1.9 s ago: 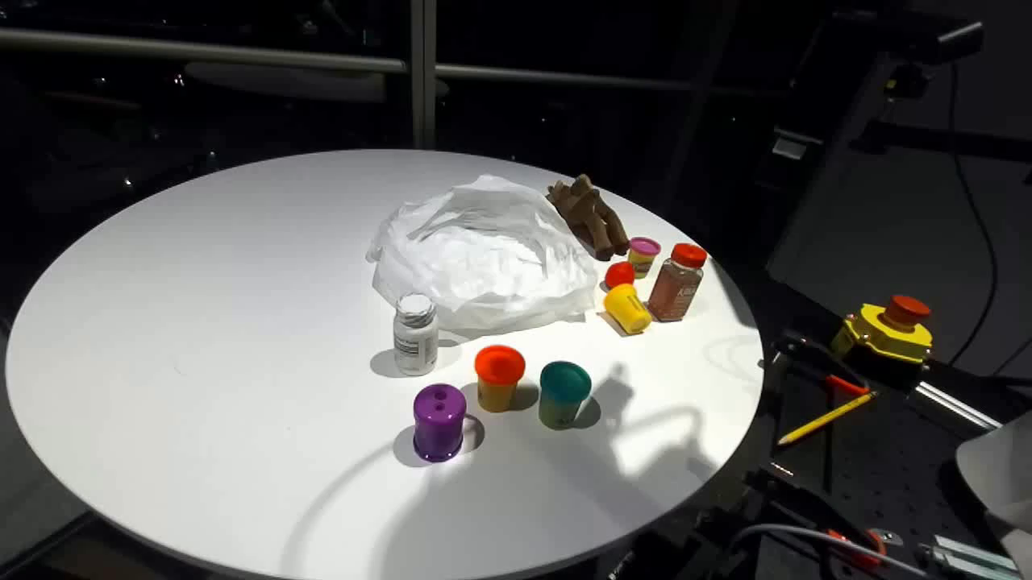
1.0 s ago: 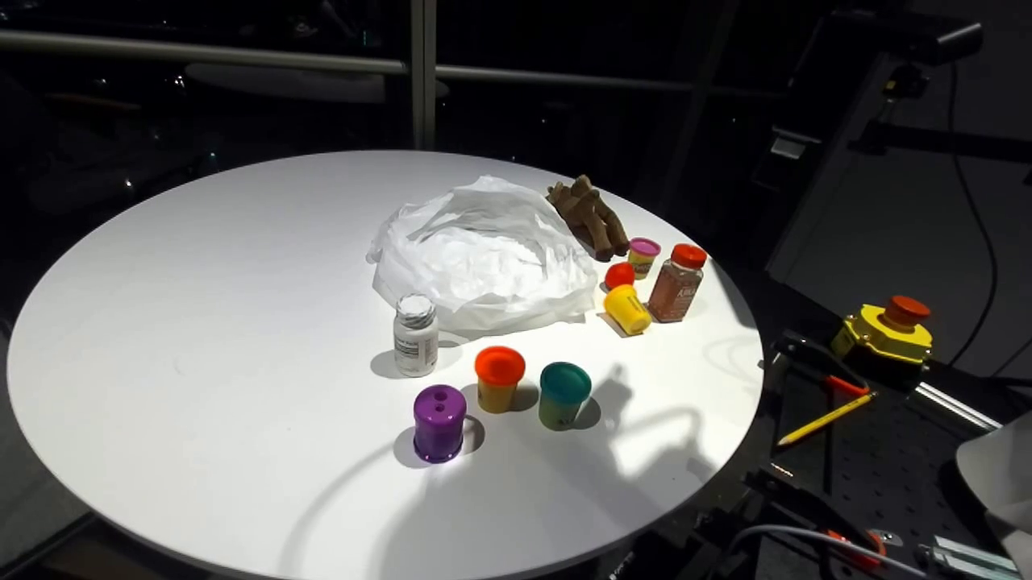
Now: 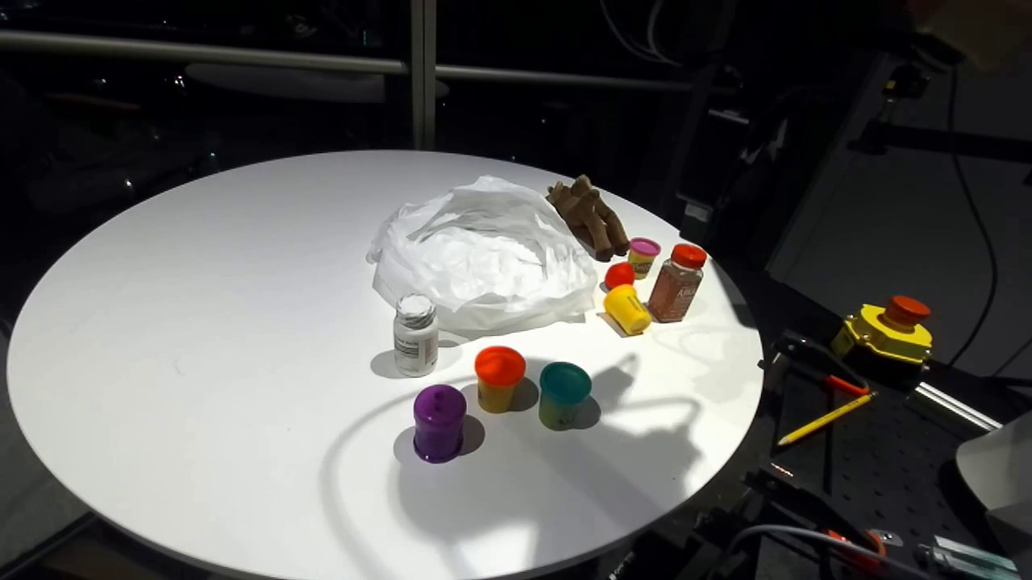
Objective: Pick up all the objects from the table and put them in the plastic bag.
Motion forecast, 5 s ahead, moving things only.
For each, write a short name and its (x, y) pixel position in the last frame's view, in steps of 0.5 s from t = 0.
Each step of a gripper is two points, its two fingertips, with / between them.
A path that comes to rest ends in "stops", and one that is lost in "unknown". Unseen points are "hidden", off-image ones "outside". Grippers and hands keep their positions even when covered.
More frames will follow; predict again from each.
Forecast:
yellow play-dough tub: (627, 309) (627, 309) (627, 309) (627, 309) (627, 309) (627, 309) hidden hidden hidden (648, 278) (607, 240)
white plastic bag: (482, 258) (482, 258) (482, 258) (482, 258) (482, 258) (482, 258) (482, 258) (481, 258) (485, 258) (507, 267) (510, 268)
gripper: (736, 195)/(693, 236) (707, 251)/(657, 290) (690, 301)/(644, 334) (666, 311)/(619, 336) (640, 310)/(588, 332) (634, 311)/(580, 332) (630, 304)/(574, 320) (615, 310)/(584, 317) (628, 304)/(601, 311) (660, 278)/(633, 287) (612, 242)/(585, 251)

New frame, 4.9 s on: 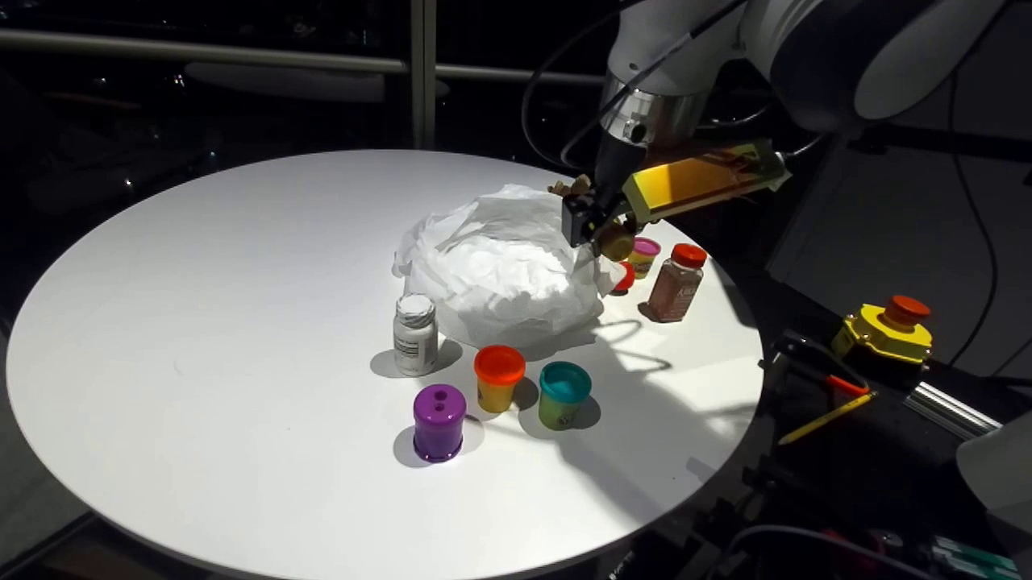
yellow play-dough tub: (613, 240) (568, 241) (531, 251) (501, 259) stops
gripper: (619, 245)/(591, 254) (575, 244)/(550, 253) (525, 261)/(501, 268) (527, 238)/(478, 251) (599, 256)/(547, 281) (662, 202)/(612, 235) (685, 183)/(638, 218) (685, 183)/(639, 219) (674, 217)/(620, 252) (640, 285)/(577, 320) (627, 339)/(568, 381)

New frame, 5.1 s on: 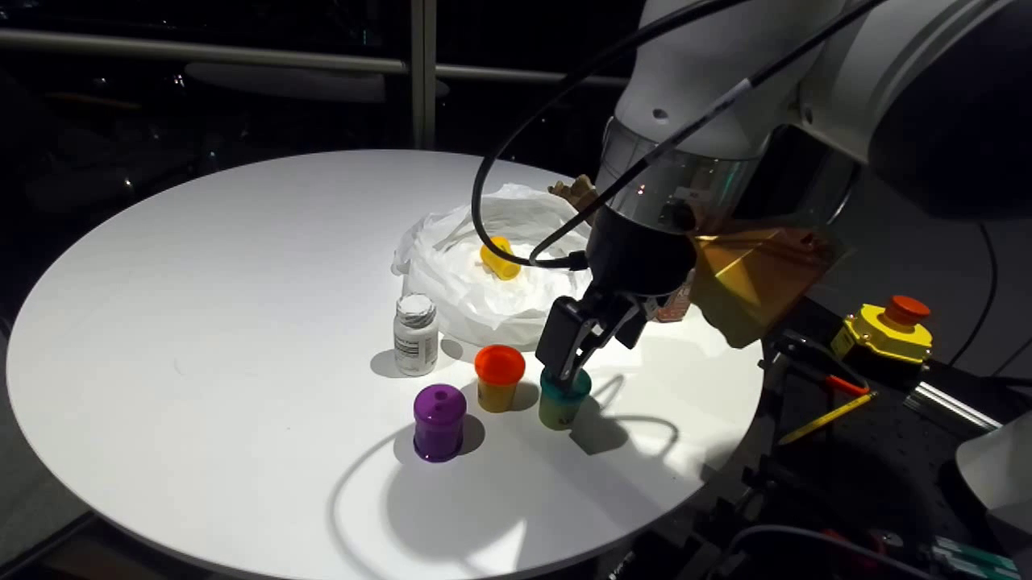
green tub with teal lid: (563, 395) (563, 395) (565, 392) (571, 358) (585, 263) (555, 186) (537, 240) (521, 244) (511, 240) stops
gripper: (620, 342)/(562, 385) (595, 352)/(540, 396) (574, 379)/(531, 413) (574, 369)/(545, 388) (588, 259)/(557, 272) (562, 182)/(534, 189) (547, 242)/(522, 246) (545, 211)/(494, 210) (534, 173)/(468, 179) (540, 283)/(477, 332) (542, 325)/(484, 381)

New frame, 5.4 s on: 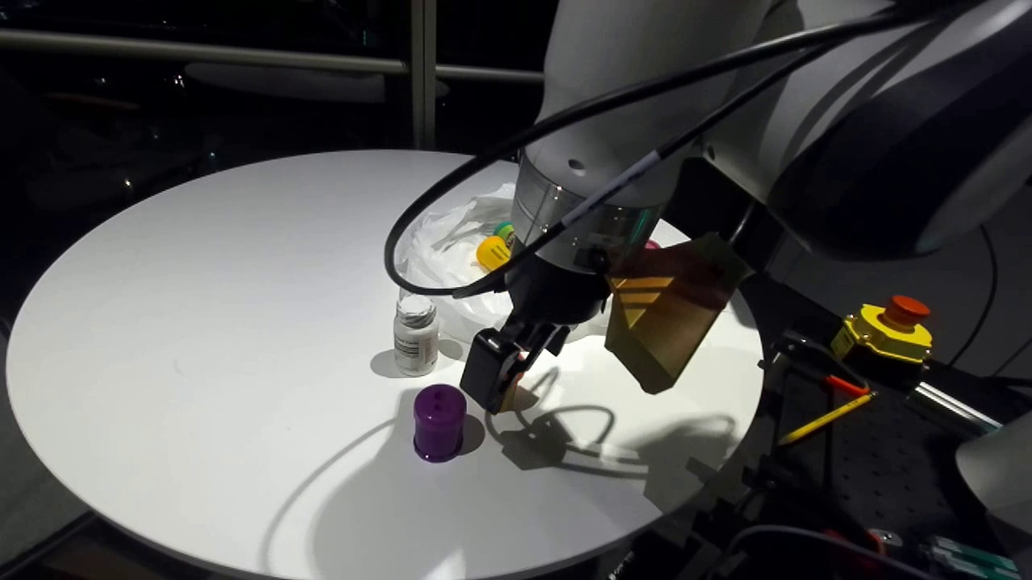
yellow tub with orange lid: (498, 377) (498, 377) (500, 375) (493, 354) (514, 287) (549, 263) stops
gripper: (546, 350)/(490, 404) (541, 348)/(485, 400) (518, 356)/(485, 383) (509, 349)/(476, 374) (539, 244)/(503, 258) (575, 242)/(544, 251) (570, 242)/(524, 252) (542, 187)/(473, 201) (490, 221)/(407, 231) (468, 279)/(386, 290) (459, 298)/(381, 308)

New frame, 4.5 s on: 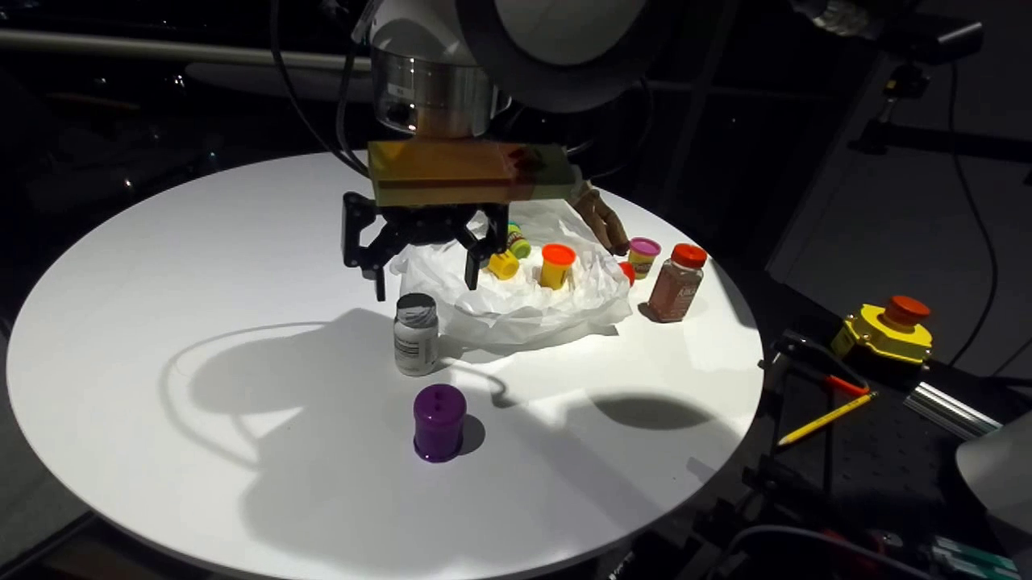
white pill bottle: (416, 335) (416, 335) (413, 302) (409, 253) (433, 236) (464, 226) (477, 225) (467, 238) (464, 245) (464, 245) hidden
gripper: (467, 282)/(385, 293) (458, 299)/(381, 308) (439, 309)/(400, 313) (429, 248)/(388, 250) (465, 148)/(426, 148) (500, 189)/(468, 190) (495, 205)/(465, 205) (482, 222)/(453, 220) (479, 198)/(416, 195) (457, 241)/(368, 262) (484, 338)/(393, 387)

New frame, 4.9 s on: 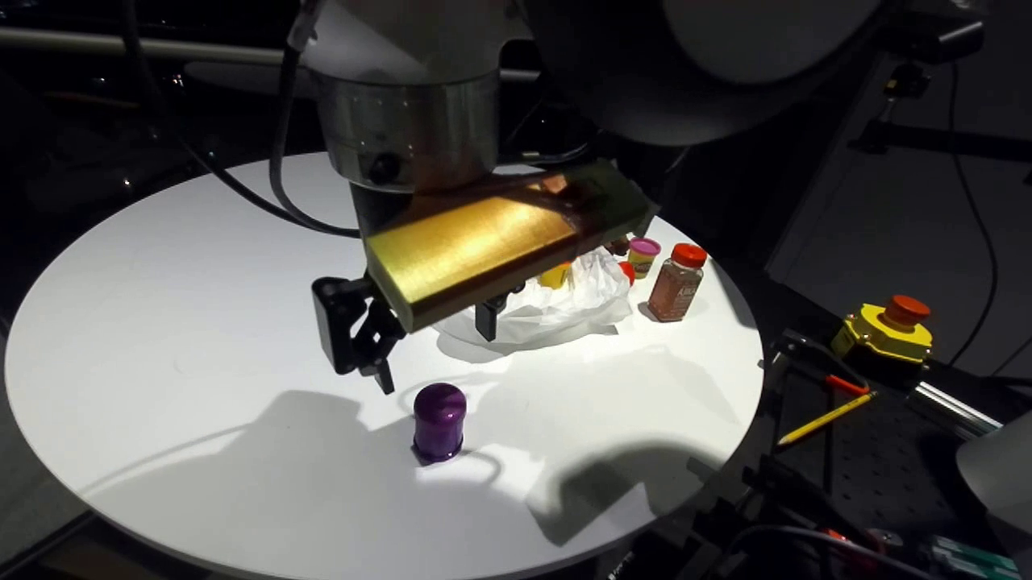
purple pencil sharpener: (439, 422) (439, 422) (439, 422) (439, 422) (449, 412) (460, 352) (473, 240) (493, 251) (496, 263) (477, 272) (477, 272)
gripper: (480, 333)/(389, 380) (486, 357)/(397, 403) (491, 364)/(407, 405) (492, 386)/(412, 427) (476, 392)/(425, 417) (467, 349)/(424, 366) (498, 207)/(458, 209) (529, 229)/(496, 229) (510, 265)/(478, 263) (498, 270)/(451, 267) (551, 229)/(489, 242)

